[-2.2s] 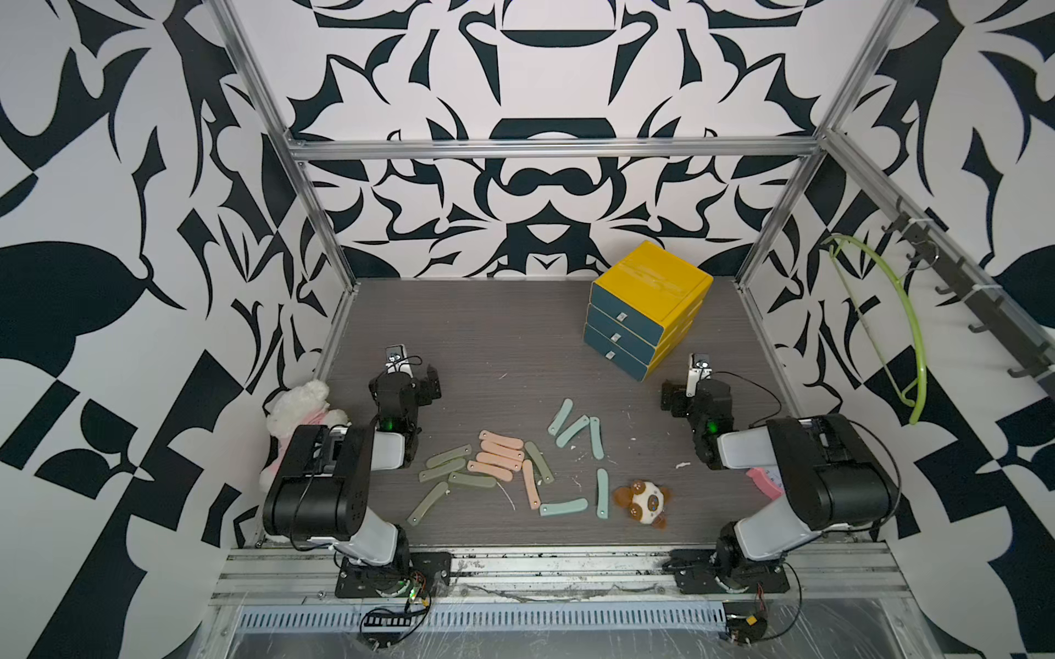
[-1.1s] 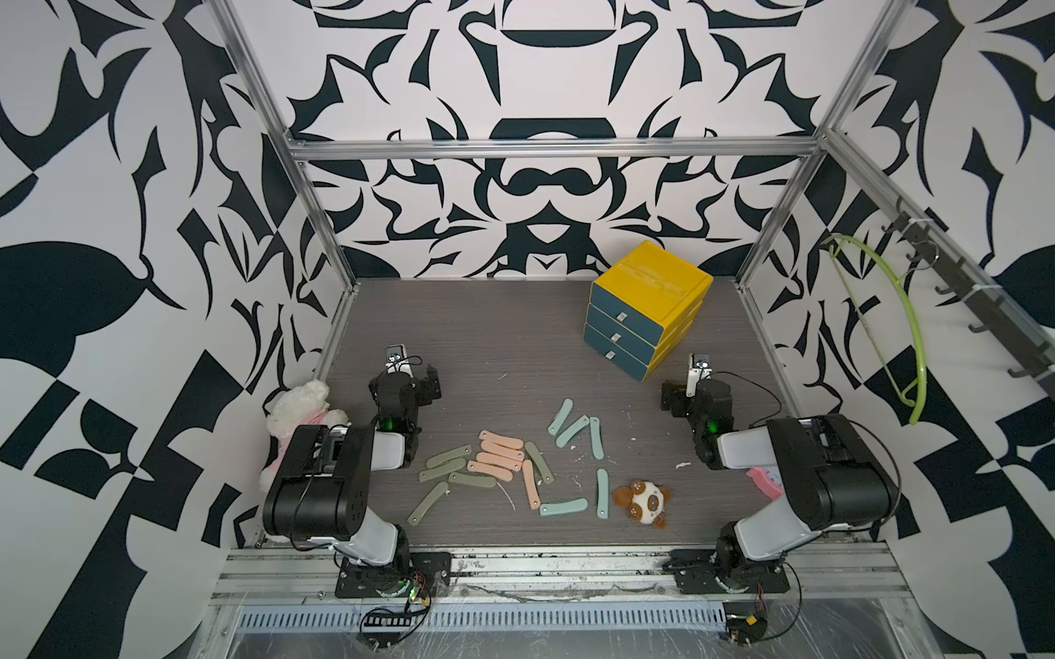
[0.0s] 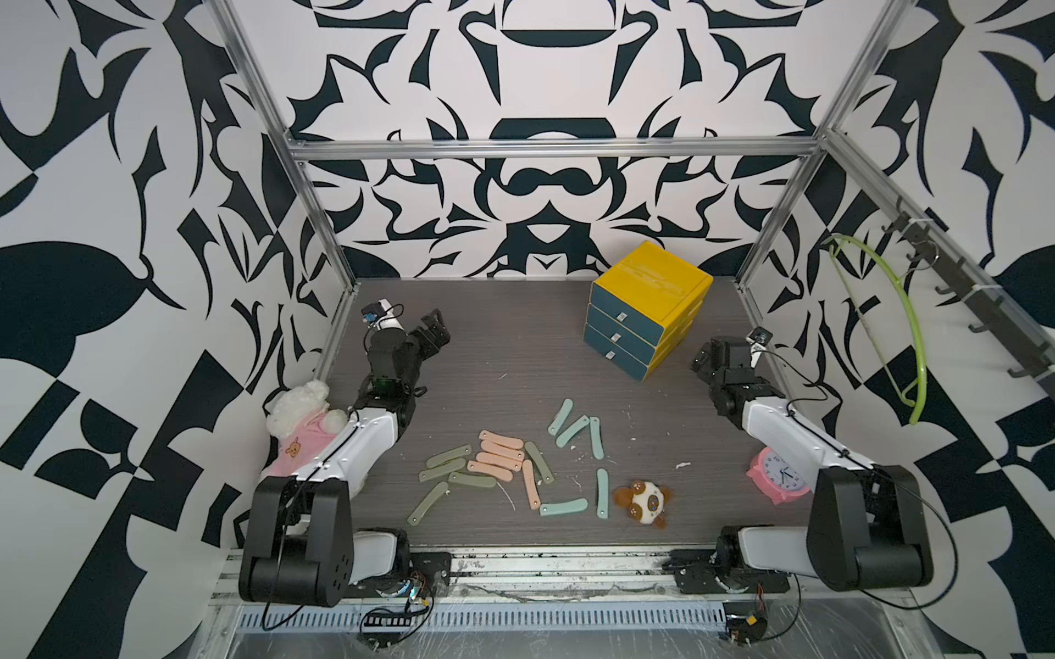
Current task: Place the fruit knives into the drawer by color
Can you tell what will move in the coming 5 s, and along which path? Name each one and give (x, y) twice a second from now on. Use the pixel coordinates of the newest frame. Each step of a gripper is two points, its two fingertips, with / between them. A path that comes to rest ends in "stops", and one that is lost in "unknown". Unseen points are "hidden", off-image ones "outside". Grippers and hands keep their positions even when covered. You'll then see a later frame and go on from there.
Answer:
yellow and blue drawer cabinet: (648, 310) (648, 310) (648, 310) (648, 310) (648, 310) (631, 309) (577, 307) (520, 313) (496, 318) stops
robot's left gripper: (403, 329)/(436, 310) (431, 324)/(459, 302) (514, 275)/(539, 264) (579, 267)/(601, 263) (597, 276)/(615, 273) (594, 296)/(610, 293) (538, 309)/(561, 304) (488, 330)/(516, 320) (473, 344)/(506, 331) (466, 329)/(503, 317) (443, 310)/(483, 298)
robot's right gripper: (710, 355)/(746, 382) (712, 351)/(747, 379) (708, 319)/(737, 344) (692, 297)/(717, 323) (675, 297)/(698, 321) (657, 291)/(680, 311) (596, 281)/(617, 294) (538, 268)/(557, 279) (517, 266)/(535, 278) (517, 259)/(538, 273) (553, 259)/(571, 271)

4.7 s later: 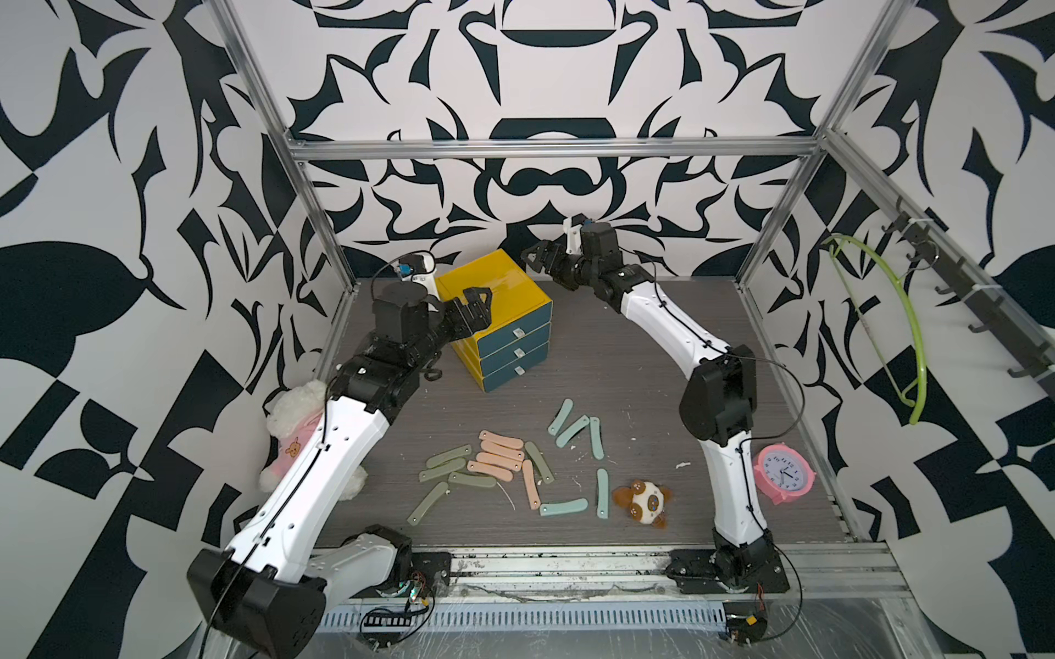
robot's left gripper: (450, 305)/(491, 292) (446, 346)/(483, 334) (438, 386)/(470, 371) (437, 387)/(469, 372) (436, 388)/(468, 372) (436, 388)/(468, 372) (438, 388)/(470, 372) (439, 387)/(471, 371) (438, 389)/(470, 373) (438, 393)/(471, 377) (439, 399)/(471, 382)
robot's right gripper: (527, 249)/(548, 263) (551, 299)/(568, 308) (519, 324)/(530, 335) (522, 316)/(527, 326) (519, 327)/(522, 335) (522, 332)/(522, 333) (541, 358)/(541, 358) (548, 375)/(556, 385) (579, 429)/(597, 434) (584, 457)/(606, 454) (581, 444)/(598, 441)

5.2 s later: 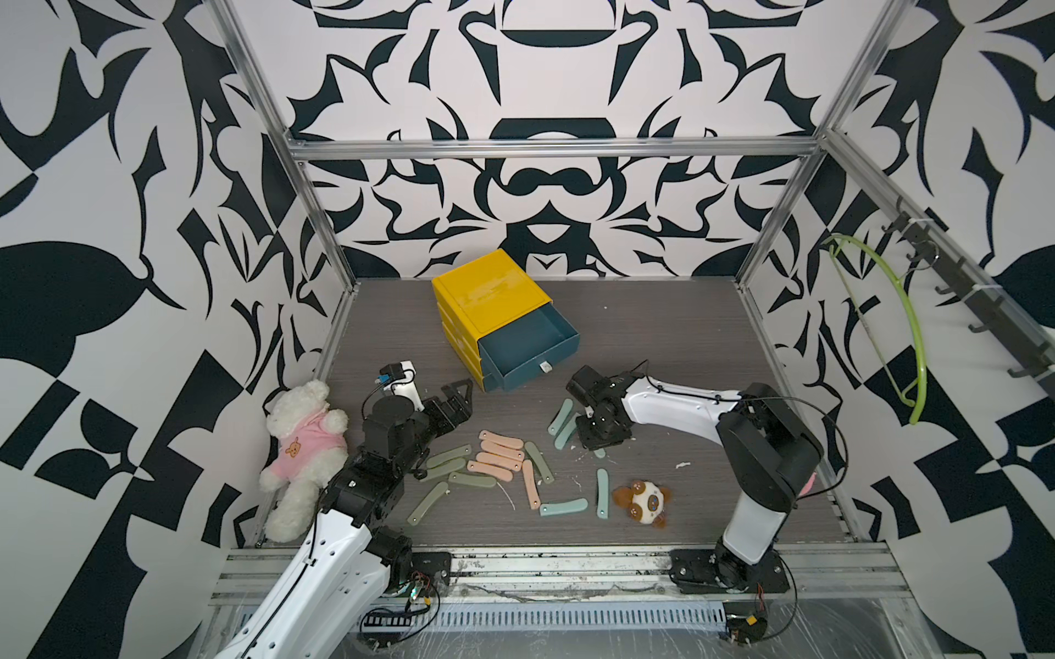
mint folding fruit knife: (595, 437) (612, 433) (610, 397) (560, 318) (531, 329) (529, 346) stops
robot's left gripper: (438, 398)/(471, 382) (438, 399)/(471, 382) (440, 401)/(473, 384) (445, 399)/(478, 383) (446, 401)/(479, 386) (447, 401)/(480, 386) (458, 386)/(493, 377) (514, 438)/(553, 451) (551, 487)/(579, 516) (560, 495)/(578, 520) (570, 503)/(579, 518)
robot's right gripper: (585, 441)/(596, 440) (601, 438)/(609, 437) (607, 406)/(615, 406) (560, 320)/(568, 320) (528, 323)/(537, 323) (526, 312)/(544, 311) (575, 330)/(594, 329) (633, 399)/(654, 401) (644, 414)/(665, 416) stops

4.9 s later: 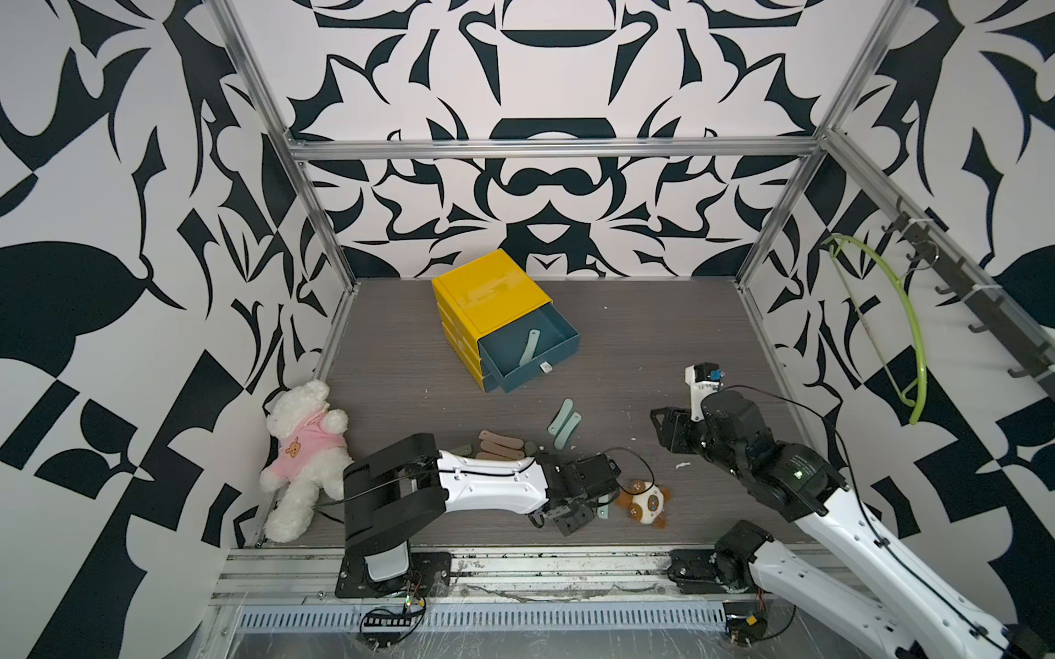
robot's left gripper: (568, 501)/(578, 518) (571, 503)/(578, 515) (577, 476)/(584, 487) (563, 371)/(574, 380) (540, 309)/(551, 315) (543, 315)/(553, 321) (531, 301)/(568, 322) (528, 313)/(574, 336) (491, 401)/(534, 413) (483, 412)/(525, 420) (478, 413)/(521, 421)
robot's right gripper: (651, 413)/(672, 416) (652, 411)/(674, 414) (653, 410)/(675, 413) (653, 410)/(675, 413) (654, 412)/(675, 416) (654, 414)/(675, 418) (652, 415)/(673, 420) (637, 427)/(659, 432) (596, 460)/(617, 462) (586, 476)/(607, 477) (568, 481)/(586, 479)

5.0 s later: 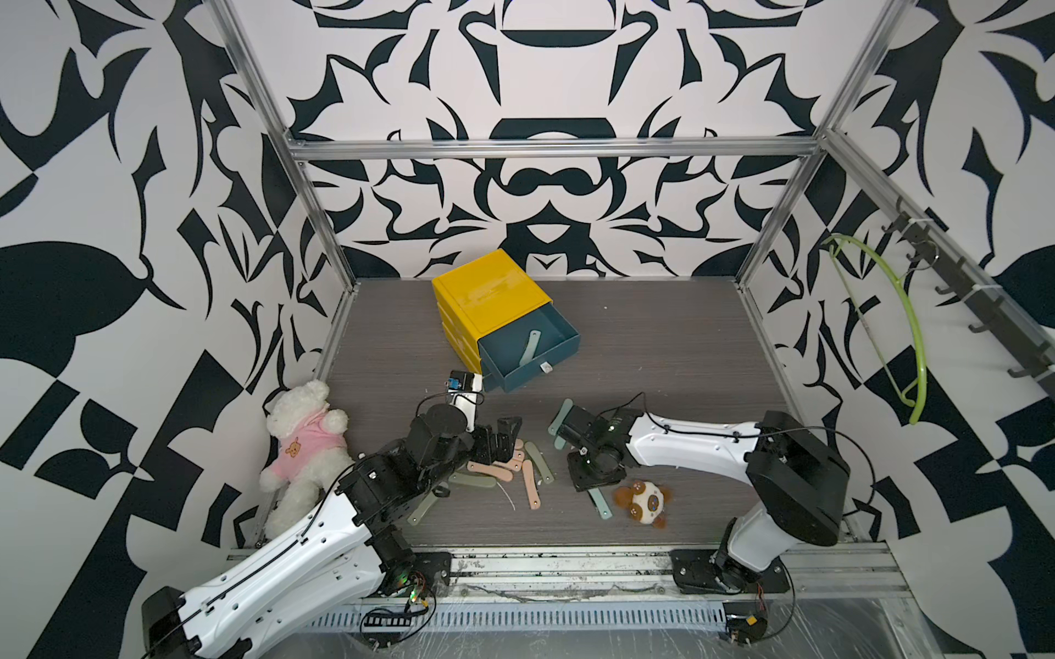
mint folding fruit knife: (597, 498) (597, 498) (592, 499) (580, 463) (546, 358) (533, 338) (519, 340) stops
robot's left gripper: (478, 413)/(521, 421) (475, 416)/(518, 424) (474, 416)/(517, 423) (474, 418)/(517, 423) (472, 423)/(514, 426) (469, 424)/(512, 427) (469, 424)/(512, 427) (477, 422)/(519, 429) (508, 436)/(549, 452) (561, 450)/(592, 471) (568, 436)/(594, 451)
robot's right gripper: (568, 481)/(586, 479) (571, 483)/(586, 478) (572, 481)/(580, 478) (566, 442)/(574, 440) (548, 330)/(555, 329) (533, 302)/(540, 302) (529, 299)/(547, 301) (557, 325)/(574, 326) (604, 397)/(622, 398) (637, 404)/(656, 408) (659, 411)/(678, 415)

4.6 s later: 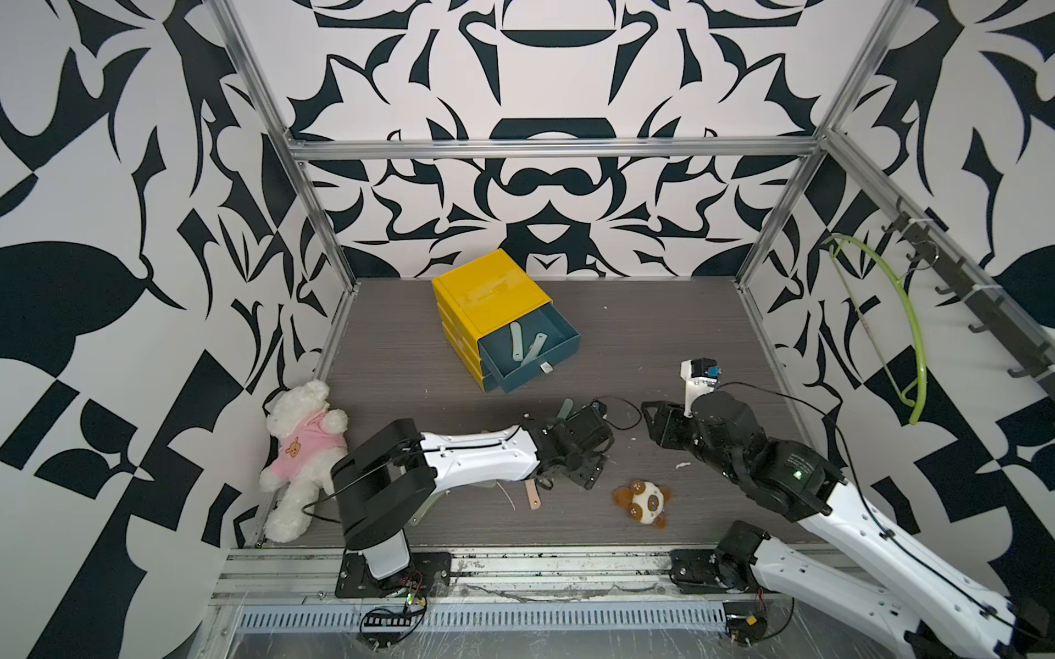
robot's left gripper: (568, 447)/(597, 467) (565, 436)/(591, 450) (553, 444)/(578, 454) (559, 440)/(581, 448) (567, 431)/(582, 437) (570, 433)/(581, 437) (584, 438)/(594, 443) (593, 415)/(604, 420) (569, 350)/(581, 355) (529, 322)/(540, 324) (521, 326)/(545, 331)
robot's right gripper: (641, 406)/(660, 409) (661, 412)/(680, 416) (667, 417)/(686, 421) stops

